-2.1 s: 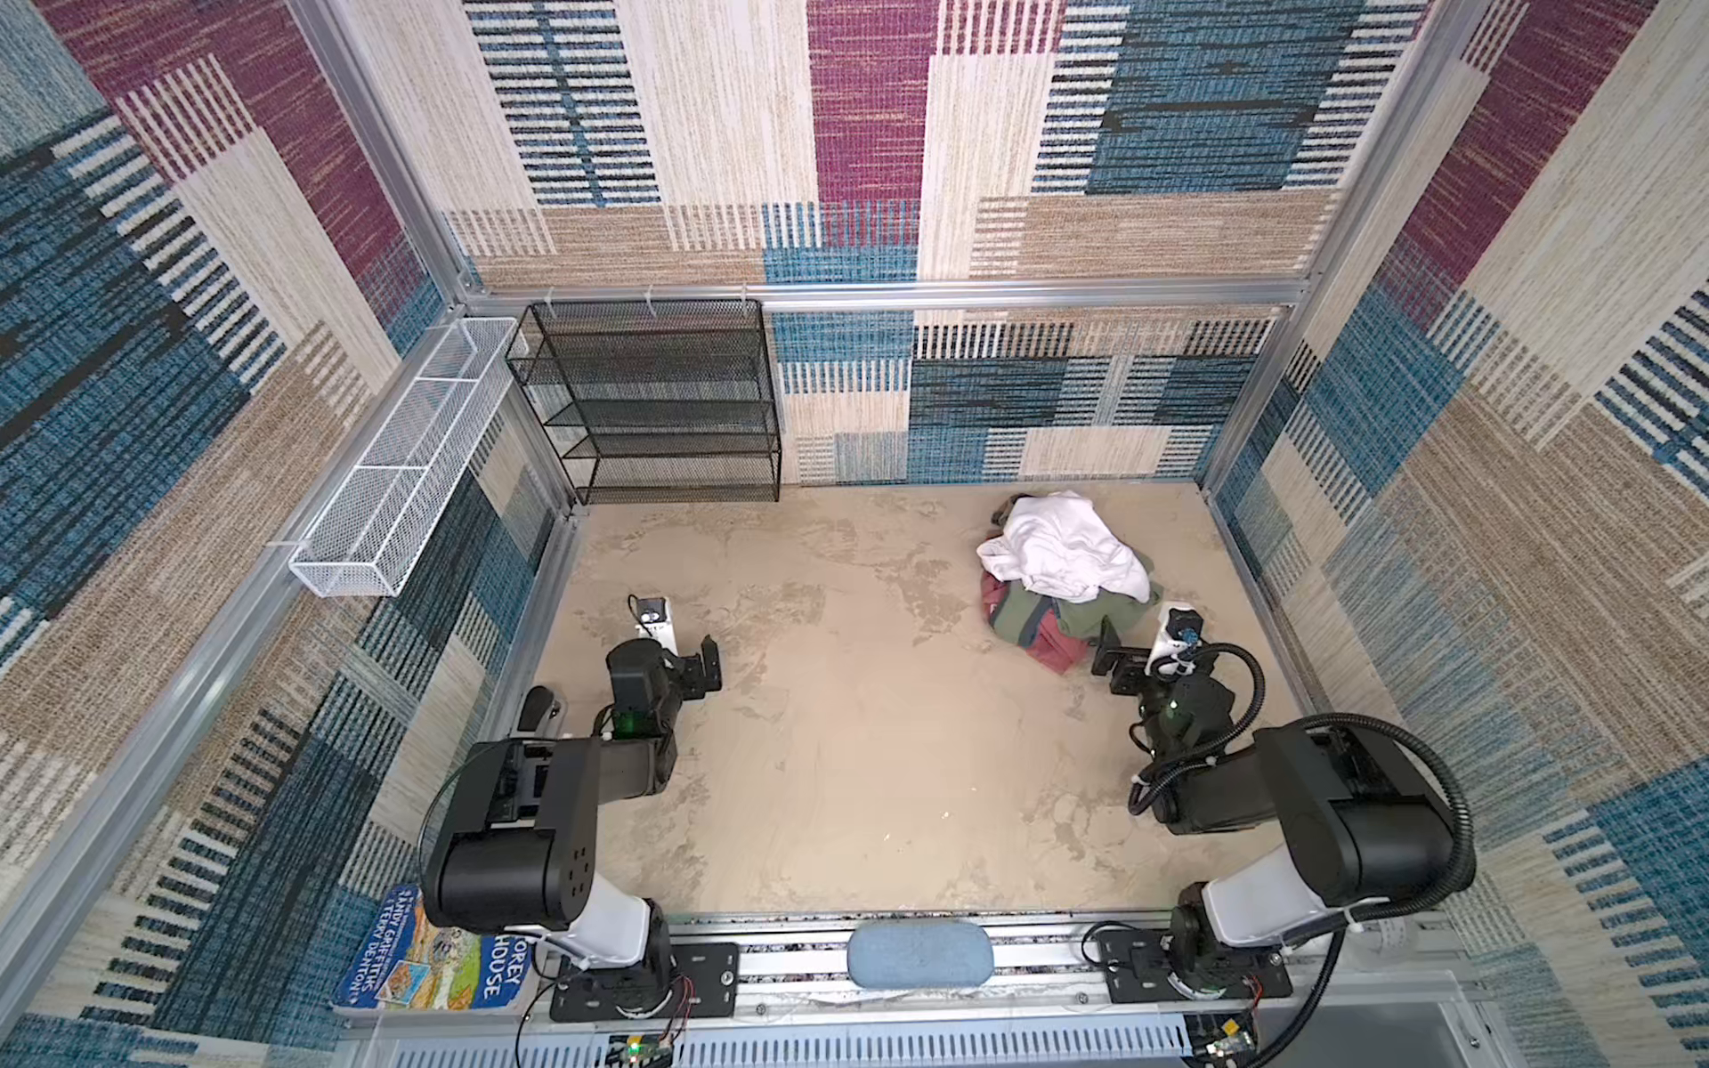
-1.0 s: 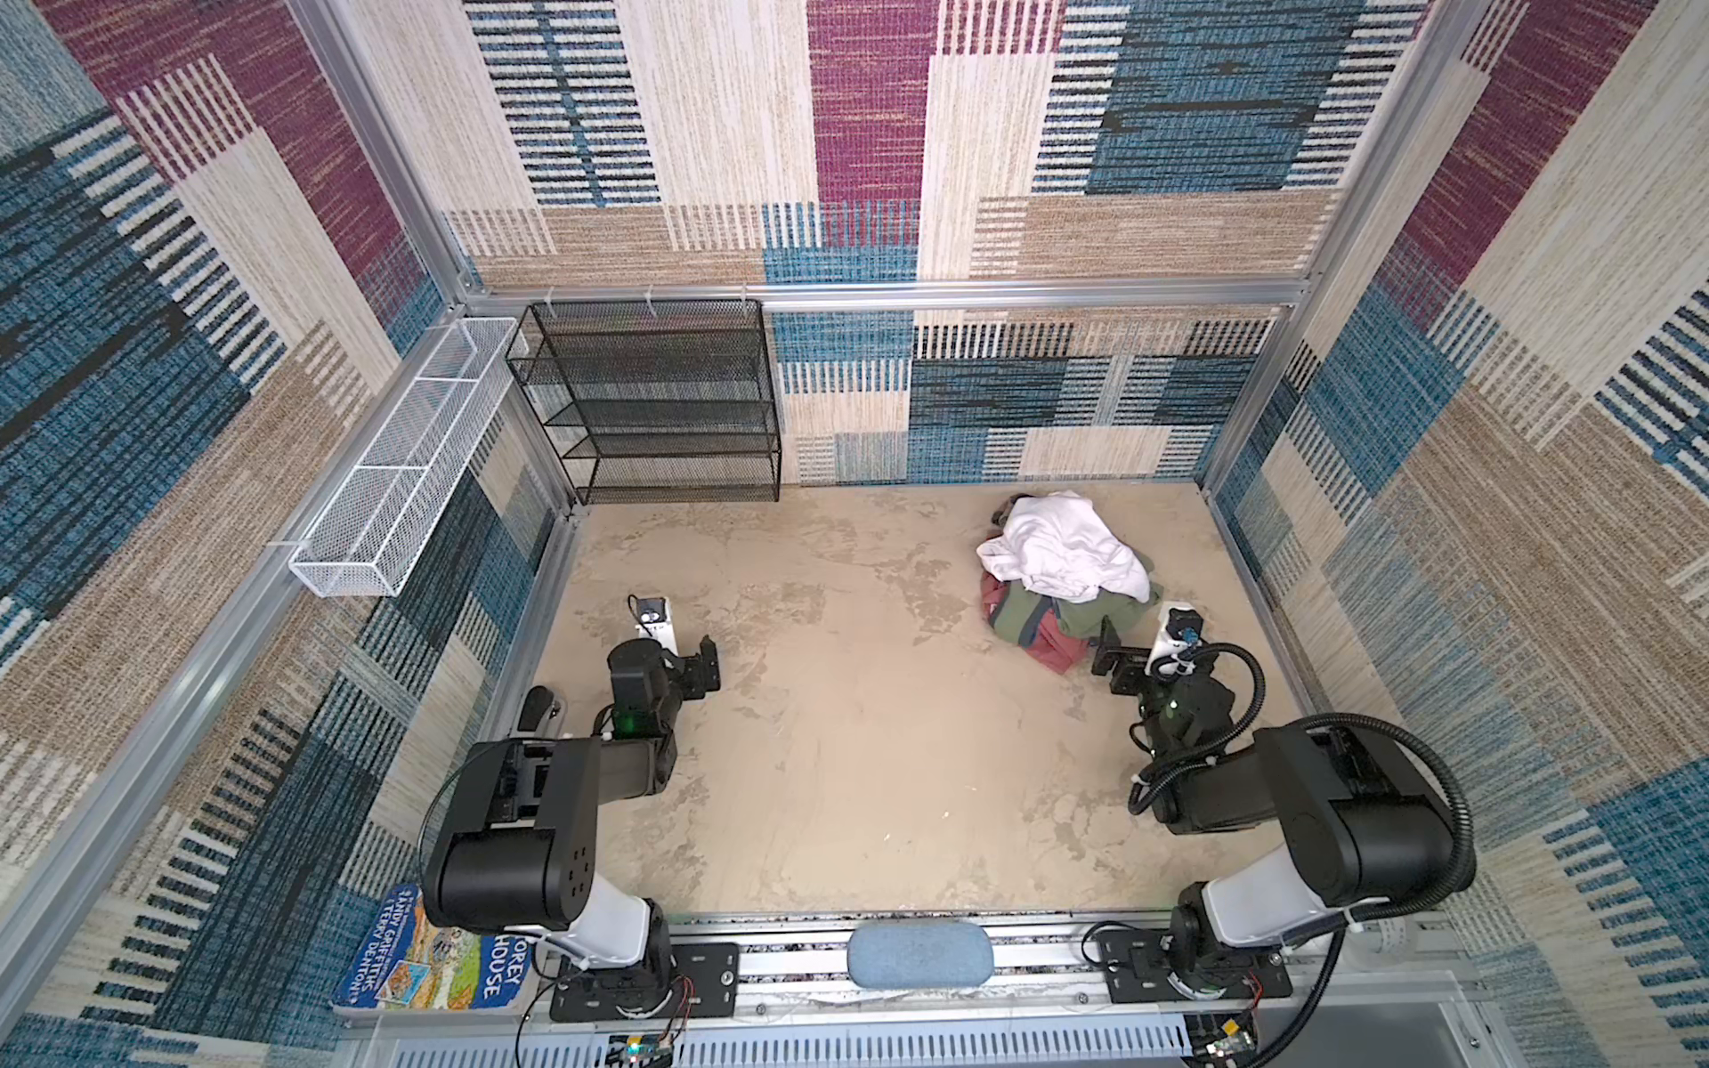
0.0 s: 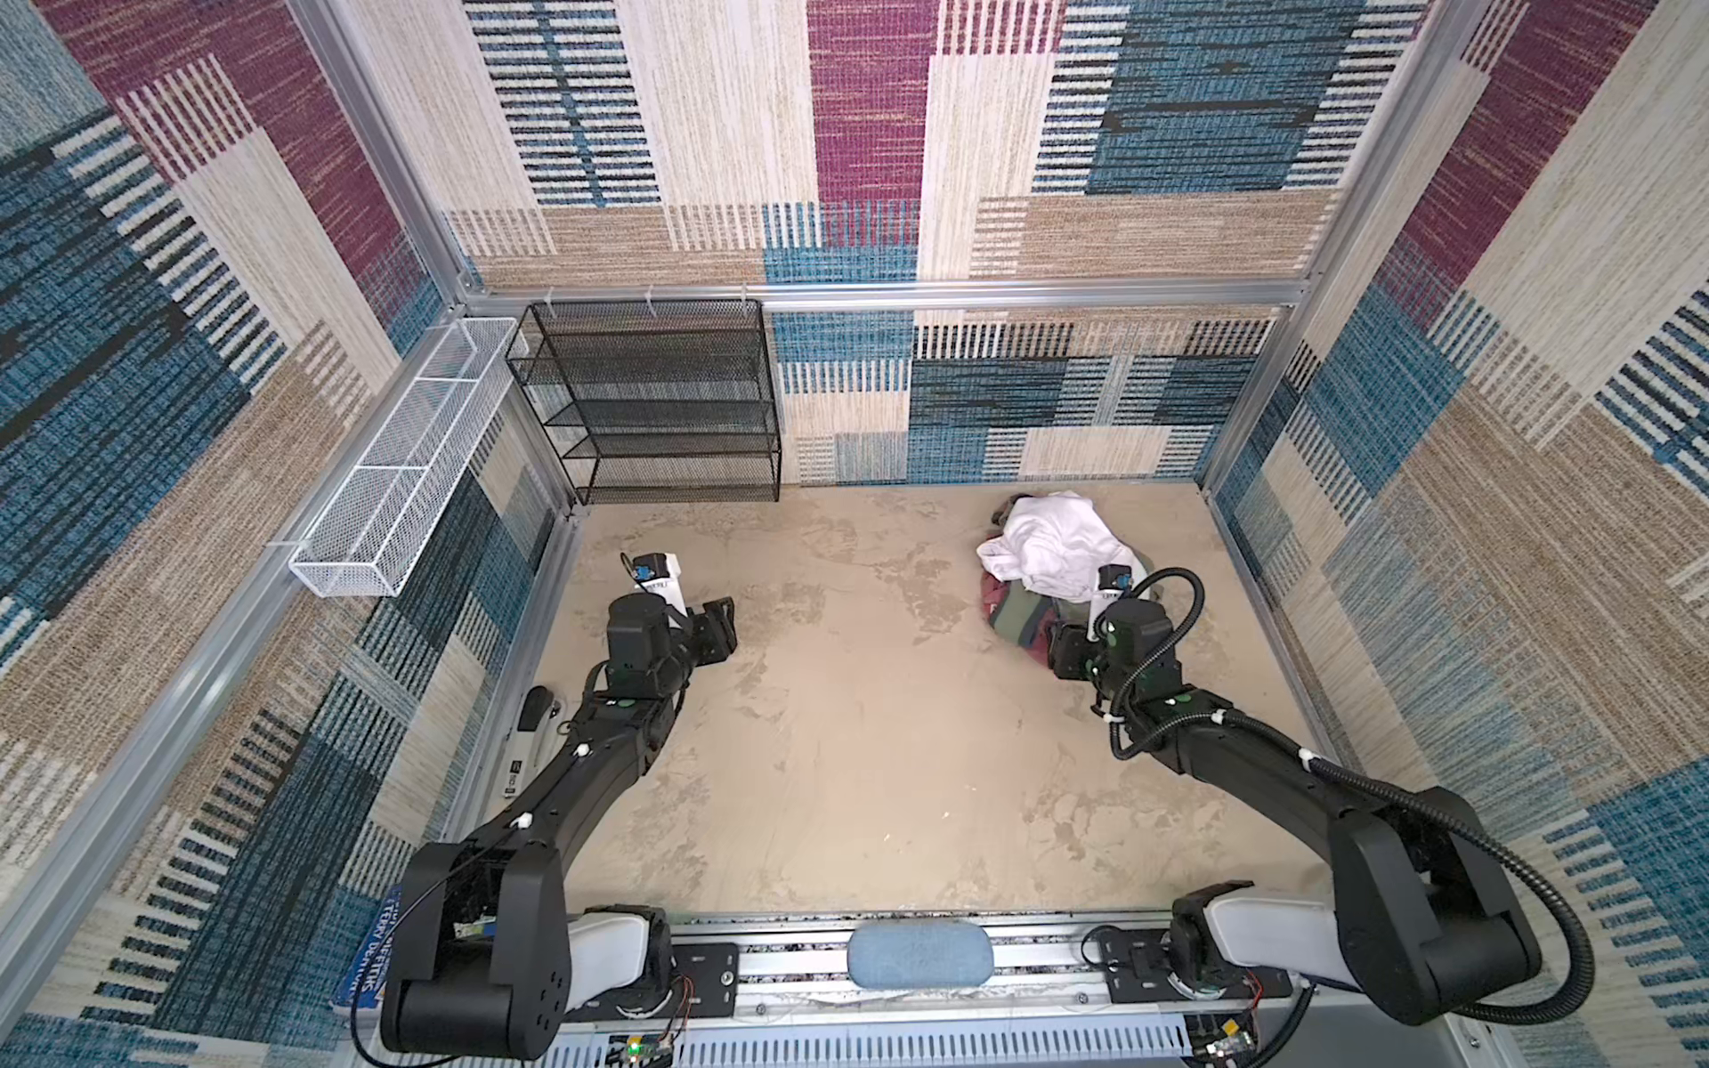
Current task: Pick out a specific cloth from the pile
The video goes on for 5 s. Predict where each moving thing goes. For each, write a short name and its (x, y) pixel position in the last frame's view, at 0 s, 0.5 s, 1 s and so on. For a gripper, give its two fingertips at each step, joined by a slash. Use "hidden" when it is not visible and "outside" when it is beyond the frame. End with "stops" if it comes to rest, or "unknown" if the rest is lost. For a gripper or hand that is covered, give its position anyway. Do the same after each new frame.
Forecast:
red shirt with dark trim: (1039, 614) (1039, 614) (1039, 614) (1039, 614) (1036, 599) (1035, 588) (1053, 598) (1069, 590) (1090, 555) (1111, 530) (1124, 513)
green printed shirt: (1071, 598) (1071, 598) (1071, 598) (1071, 598) (1066, 588) (1065, 570) (1065, 558) hidden (1073, 553) stops
white cloth: (1063, 547) (1063, 547) (1063, 547) (1063, 547) (1060, 540) (1060, 529) (1065, 528) (1060, 521) hidden (1066, 501) (1073, 494)
robot's right gripper: (1047, 625)/(1083, 628) (1035, 649)/(1067, 653) (1040, 656)/(1072, 661) (1053, 658)/(1055, 659) (1063, 630)/(1065, 630) (1081, 594)/(1083, 594) (1104, 564)/(1105, 565) (1129, 524)/(1131, 524) (1158, 456)/(1159, 457) (1192, 397)/(1193, 397) (1223, 339)/(1225, 340)

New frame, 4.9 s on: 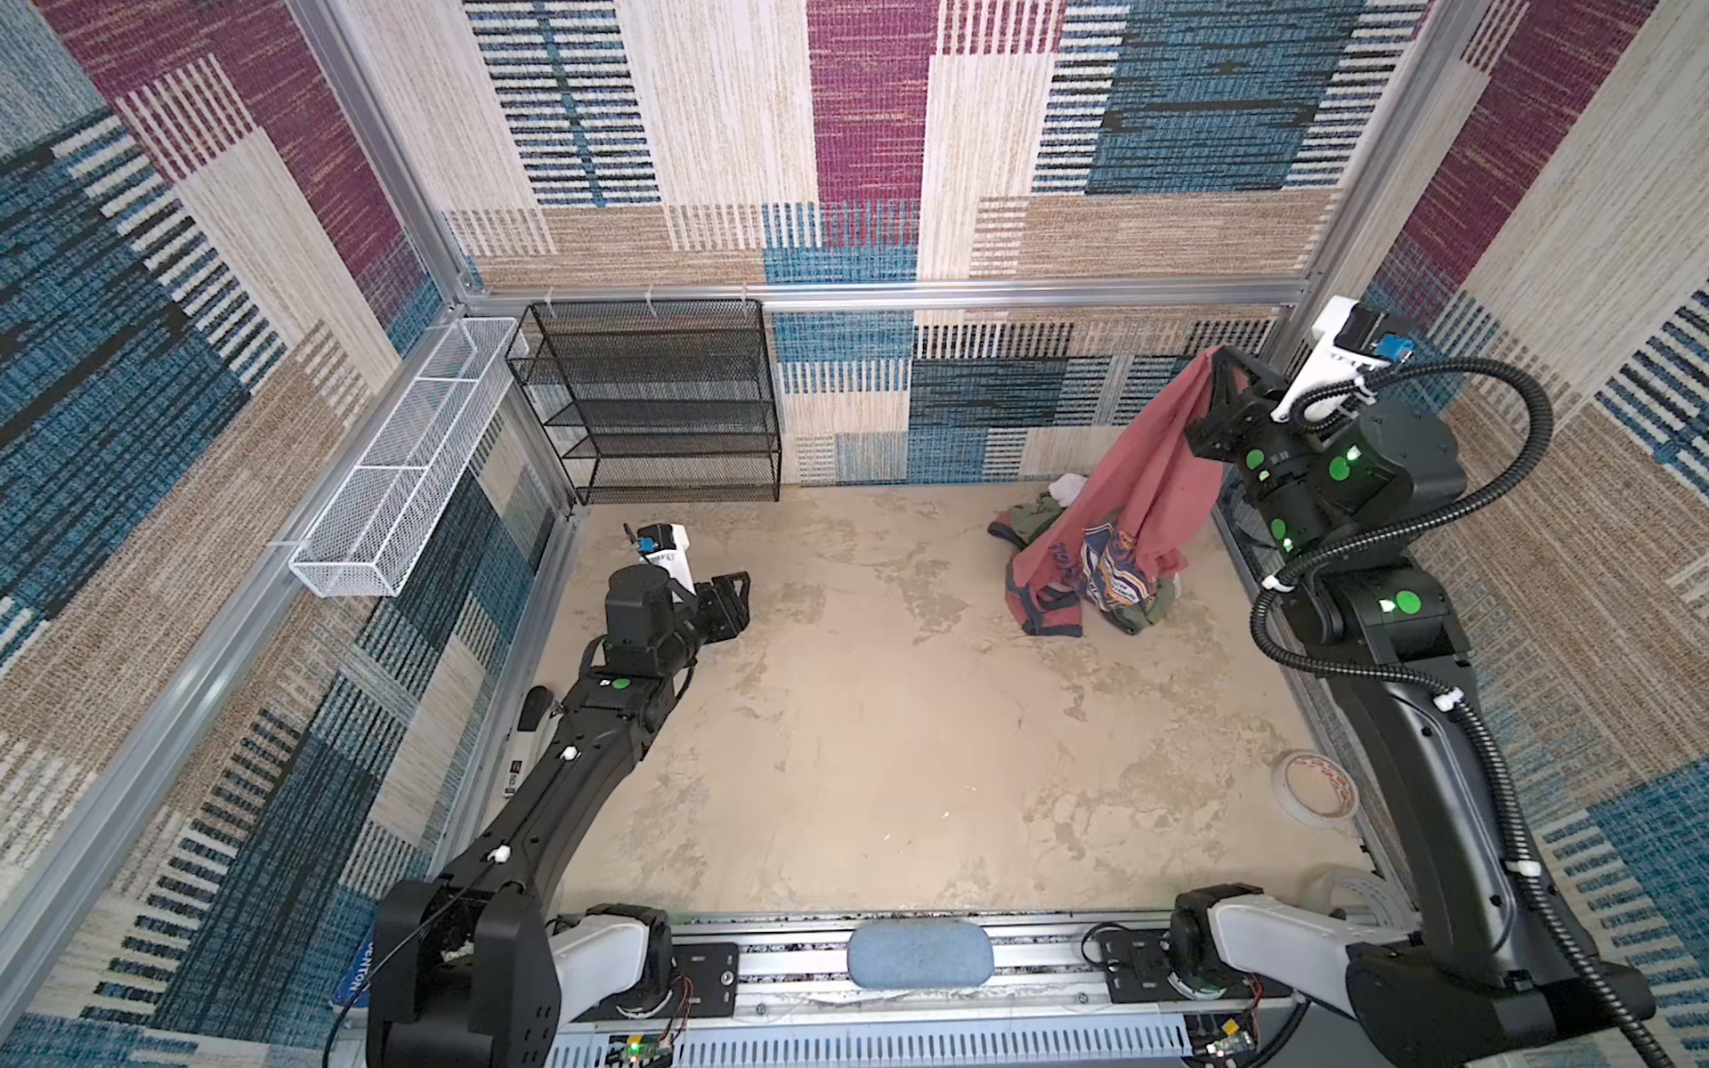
red shirt with dark trim: (1121, 515) (1136, 505) (1114, 510) (1089, 523) (1047, 574) (951, 542) (846, 571) (790, 651) (798, 664) stops
white cloth: (1073, 494) hidden hidden hidden hidden (1108, 494) stops
robot's left gripper: (711, 586)/(747, 577) (710, 583)/(746, 575) (710, 581)/(746, 572) (707, 580)/(743, 571) (701, 580)/(736, 572) (671, 597)/(709, 586) (650, 633)/(689, 620) (646, 653)/(686, 640) (666, 654)/(704, 640) (729, 637)/(764, 629) (832, 658)/(867, 659)
robot's right gripper: (1219, 352)/(1221, 353) (1228, 300)/(1229, 301) (1215, 252)/(1217, 252) (1196, 245)/(1198, 244) (1141, 256)/(1141, 255) (947, 286)/(947, 286) (776, 349)/(776, 348) (701, 497)/(701, 497) (753, 605)/(757, 604) (802, 619)/(829, 609) (920, 603)/(948, 600)

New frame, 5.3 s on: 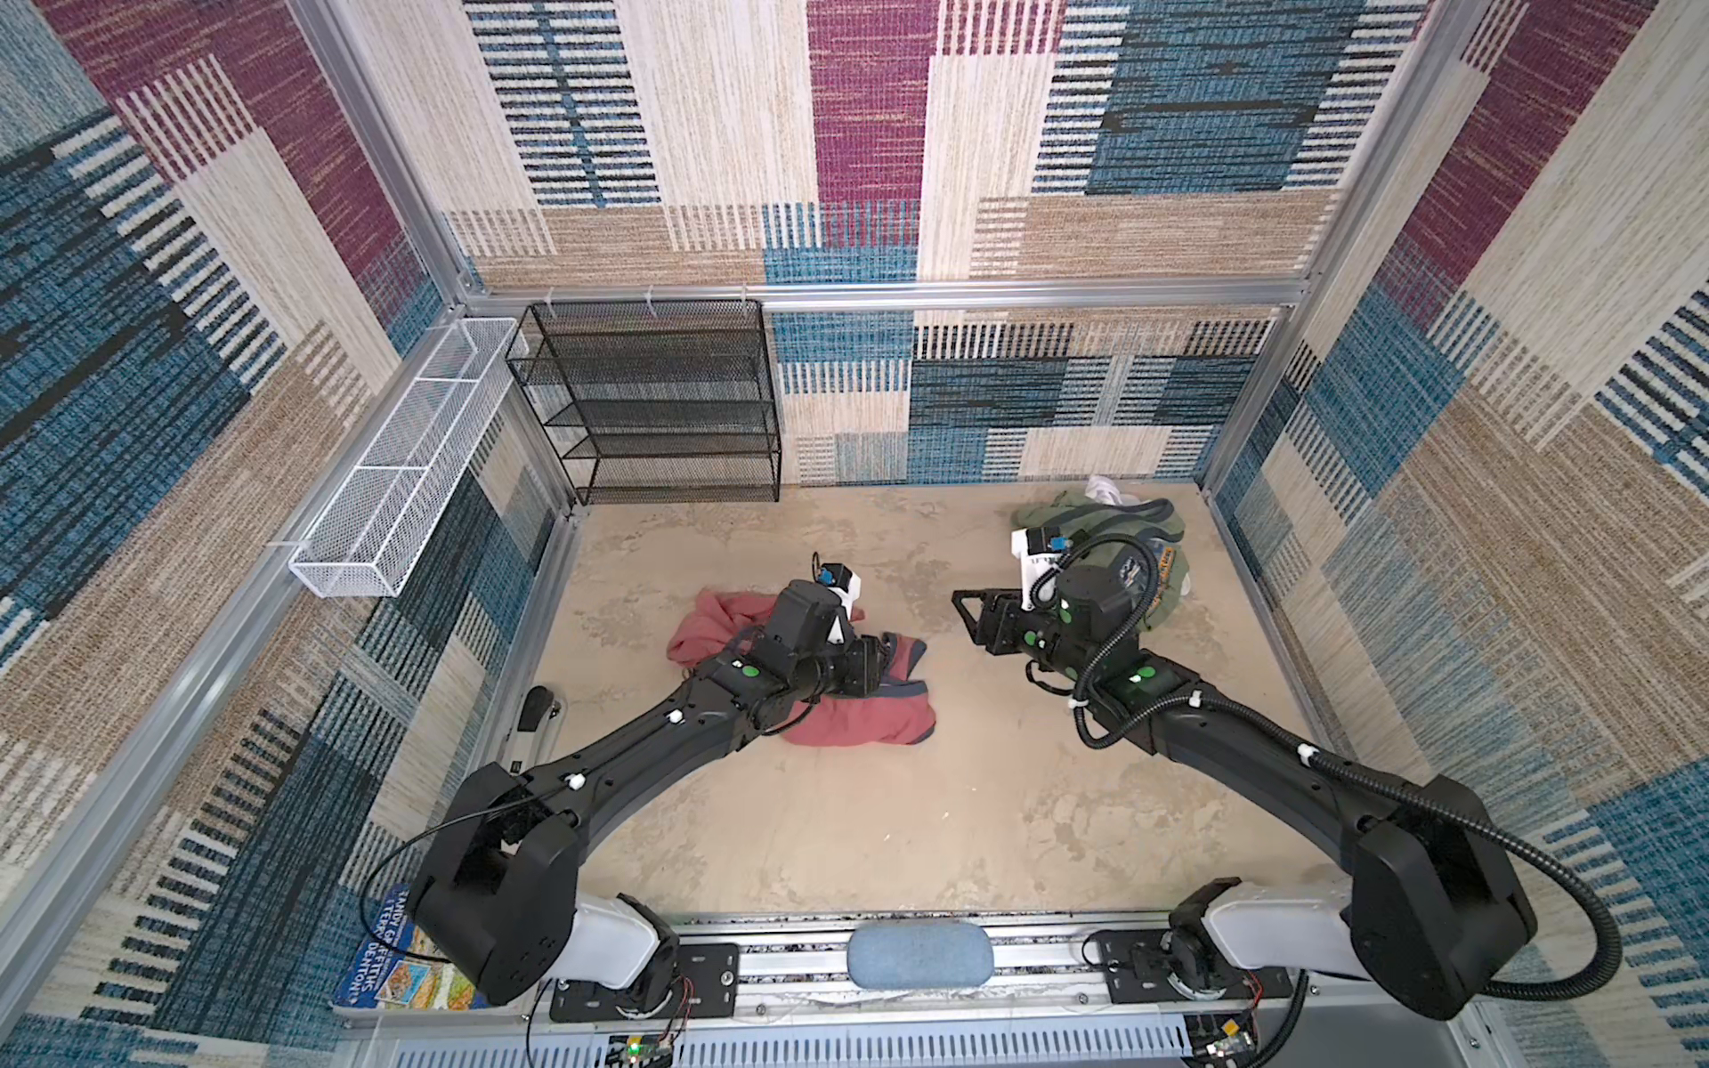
red shirt with dark trim: (796, 670) (794, 669) (792, 668) (790, 667) (783, 652) (775, 637) (765, 631) (758, 646) stops
robot's left gripper: (858, 652)/(890, 656) (908, 695)/(936, 702) (905, 715)/(934, 724) (914, 719)/(925, 723) (917, 665)/(919, 665) (828, 573)/(831, 573) (728, 545)/(730, 544) (679, 601)/(681, 600) (654, 614)/(685, 598) (790, 605)/(827, 598) (849, 598)/(882, 595)
robot's right gripper: (956, 595)/(985, 594) (1004, 587)/(1033, 591) (1008, 600)/(1037, 604) (1013, 603)/(1042, 607) (1016, 600)/(1045, 605) (1009, 584)/(1038, 589) (1001, 581)/(1029, 586) (1000, 581)/(1029, 586) (997, 580)/(1025, 585) (997, 584)/(1024, 589) (1014, 583)/(1044, 588)

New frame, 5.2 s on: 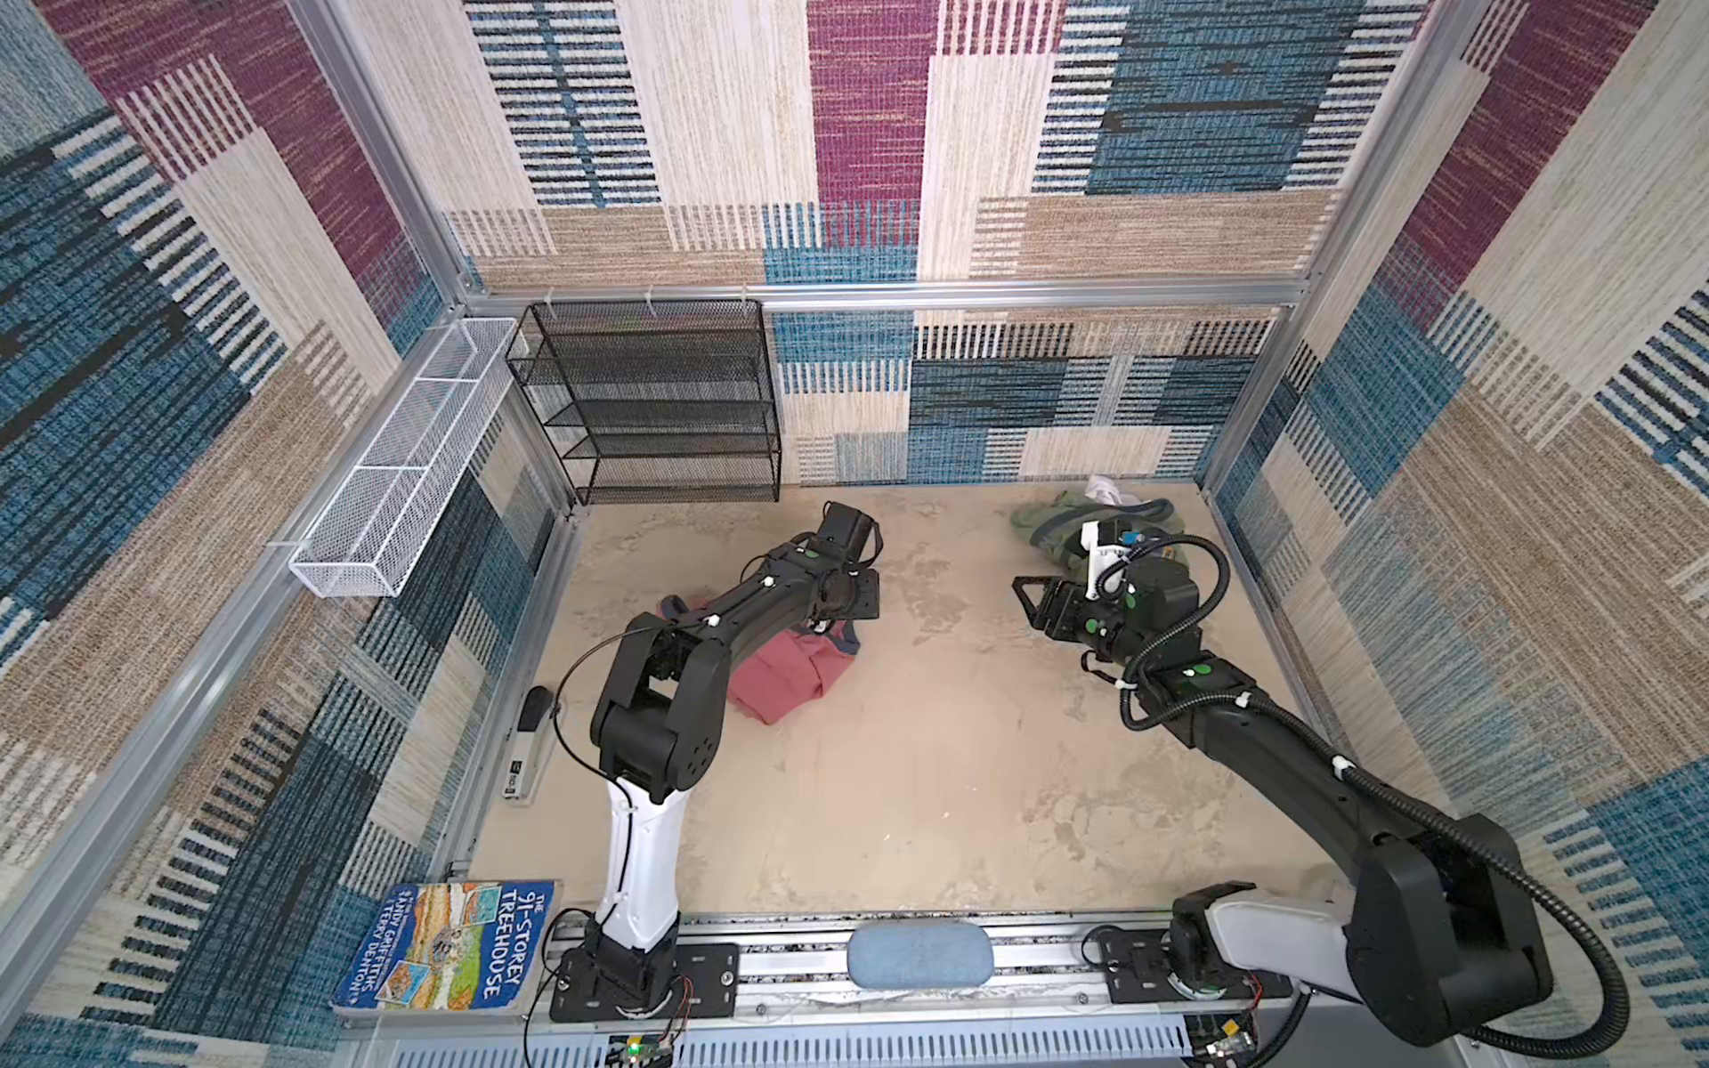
red shirt with dark trim: (761, 649) (764, 648) (777, 644) (780, 643) (760, 678) (736, 668) (711, 646) (686, 624) (674, 616) stops
robot's left gripper: (841, 602)/(874, 601) (844, 610)/(859, 611) (857, 588)/(859, 588) (806, 583)/(808, 583) (733, 662)/(734, 662) (723, 691)/(725, 690) (706, 660)/(708, 659) (667, 628)/(669, 627) (655, 619)/(656, 617) (660, 586)/(690, 566) (663, 601)/(709, 587)
robot's right gripper: (1015, 582)/(1045, 586) (1009, 578)/(1037, 583) (1006, 577)/(1034, 583) (1000, 582)/(1027, 588) (993, 582)/(1019, 588) (995, 576)/(1020, 582) (997, 569)/(1022, 576) (995, 552)/(1019, 559) (1000, 550)/(1025, 559) (1018, 551)/(1046, 557) (1084, 568)/(1131, 580)

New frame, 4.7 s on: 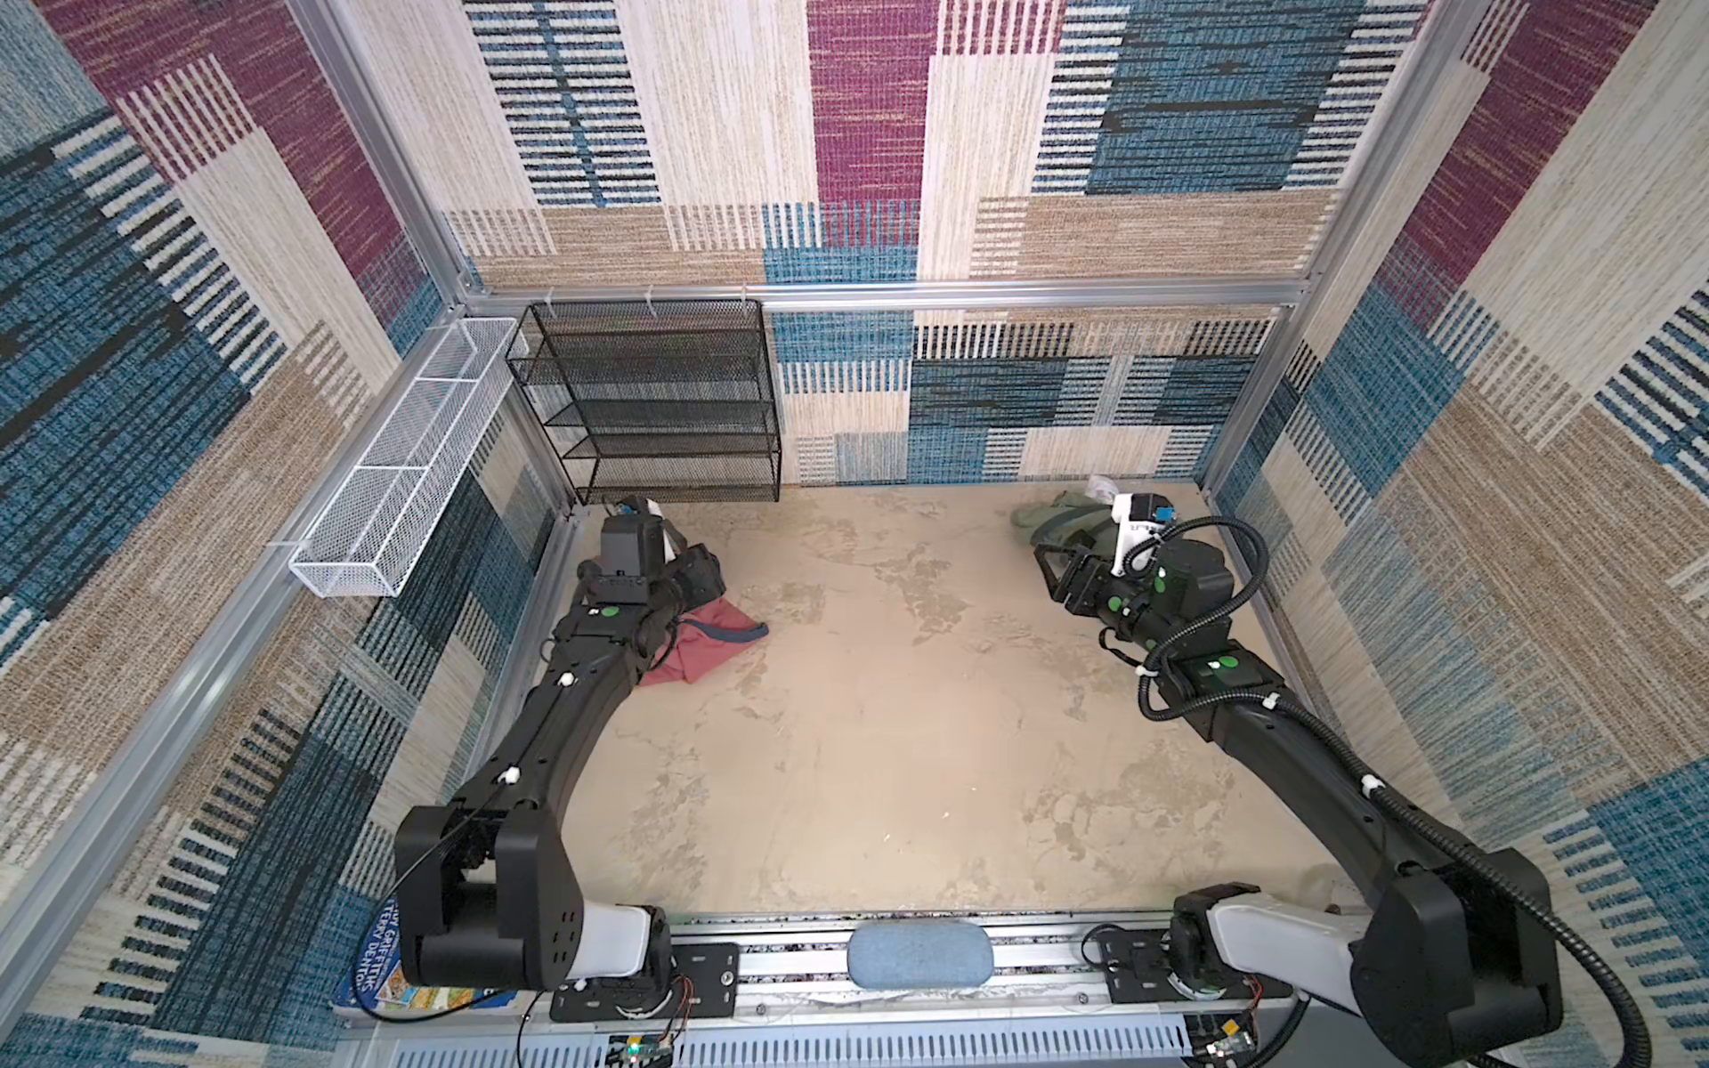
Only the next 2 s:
robot's left gripper: (677, 577)/(713, 561) (653, 623)/(701, 610) (655, 643)/(703, 637) stops
robot's right gripper: (1039, 548)/(1069, 554) (1116, 586)/(1176, 603) (1134, 628)/(1204, 649) (1121, 617)/(1191, 628) (1113, 619)/(1183, 626)

